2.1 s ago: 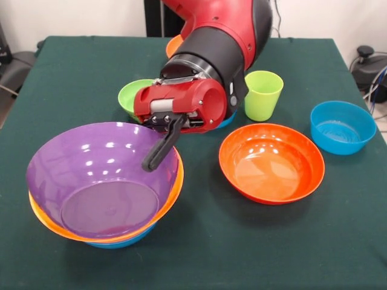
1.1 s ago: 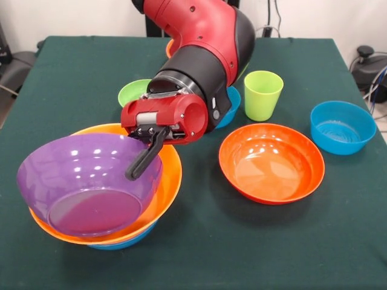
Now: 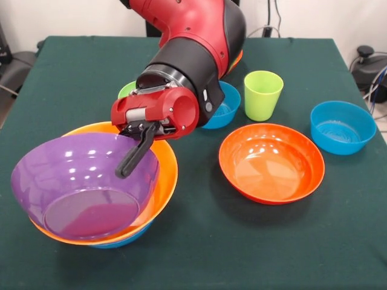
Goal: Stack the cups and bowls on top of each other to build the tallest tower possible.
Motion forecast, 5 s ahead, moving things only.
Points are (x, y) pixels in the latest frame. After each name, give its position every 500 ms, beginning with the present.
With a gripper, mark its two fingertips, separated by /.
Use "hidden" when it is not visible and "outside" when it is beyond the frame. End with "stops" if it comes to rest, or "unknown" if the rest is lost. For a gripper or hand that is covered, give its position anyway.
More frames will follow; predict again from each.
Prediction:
purple bowl: (85, 185) (90, 181) (93, 179) (96, 179) (100, 203) (106, 187) stops
gripper: (117, 171)/(94, 170) (113, 161)/(91, 162) (108, 158)/(88, 158) (105, 158)/(88, 158) (108, 156)/(92, 157) (103, 157)/(92, 155) (113, 165)/(103, 161) (128, 167)/(121, 158) (144, 151)/(138, 140) (160, 135)/(151, 126) (177, 124)/(165, 117)

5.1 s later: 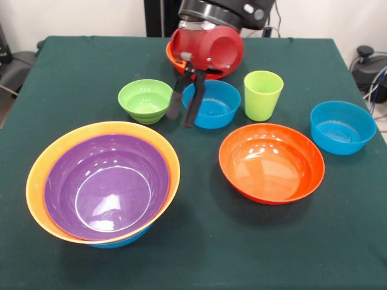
gripper: (184, 124)/(173, 117) (227, 120)/(213, 112) (264, 118)/(247, 111) (256, 127)/(241, 119) (244, 141)/(231, 131) (240, 147)/(227, 136) (219, 143)/(206, 132) (208, 144)/(195, 133) (211, 150)/(198, 141) (216, 153)/(202, 144) (224, 147)/(210, 139)

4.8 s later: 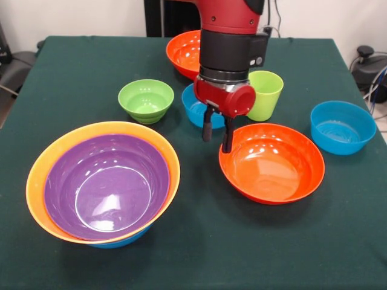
gripper: (221, 153)/(207, 144) (225, 144)/(210, 136) (229, 136)/(213, 128) (242, 133)/(225, 126) (247, 130)/(229, 122) (242, 119)/(226, 110) (229, 116)/(215, 106) (220, 116)/(208, 106) (221, 113)/(209, 103) (225, 110)/(214, 100) (251, 109)/(239, 99)

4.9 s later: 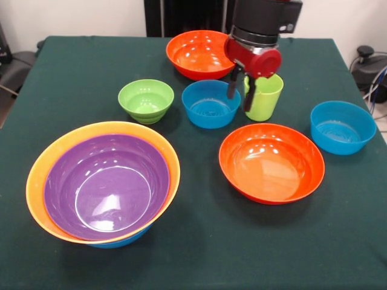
gripper: (251, 109)/(239, 99) (274, 108)/(261, 99) (277, 107)/(265, 97) (275, 107)/(263, 97) (285, 102)/(274, 92) (282, 103)/(270, 94) (280, 105)/(269, 96) (280, 101)/(268, 92) (278, 99)/(267, 91) (279, 99)/(267, 90) (286, 89)/(274, 80)

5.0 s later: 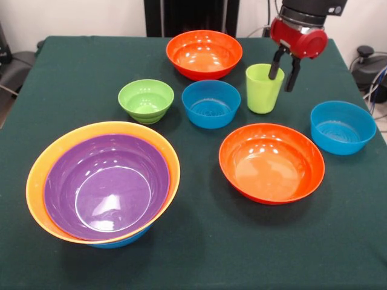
small blue bowl: (211, 104) (211, 104) (211, 104) (211, 104) (211, 104) (211, 104) (211, 104) (209, 105) (202, 103) (204, 104) (210, 105)
gripper: (286, 89)/(274, 80) (287, 81)/(276, 71) (282, 80)/(271, 71) (279, 80)/(268, 70) (265, 87)/(255, 77) (243, 99)/(234, 88) (229, 108)/(221, 97) (201, 129)/(194, 119) (194, 136)/(188, 126) (198, 133)/(191, 123) (202, 124)/(196, 114)

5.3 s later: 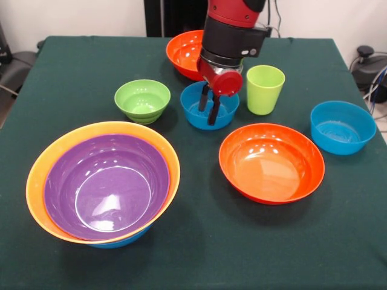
small blue bowl: (210, 105) (210, 104) (208, 101) (205, 97) (203, 94) (211, 75) (213, 53) (213, 34) (171, 48) (116, 83) (99, 132)
gripper: (209, 122)/(202, 112) (219, 122)/(212, 112) (225, 124)/(216, 113) (220, 117)/(220, 116) (217, 111)/(217, 111) (216, 96)/(216, 96) (222, 64)/(222, 64) (224, 54)/(224, 54) (181, 67)/(181, 67) (118, 107)/(118, 107) (102, 159)/(102, 159)

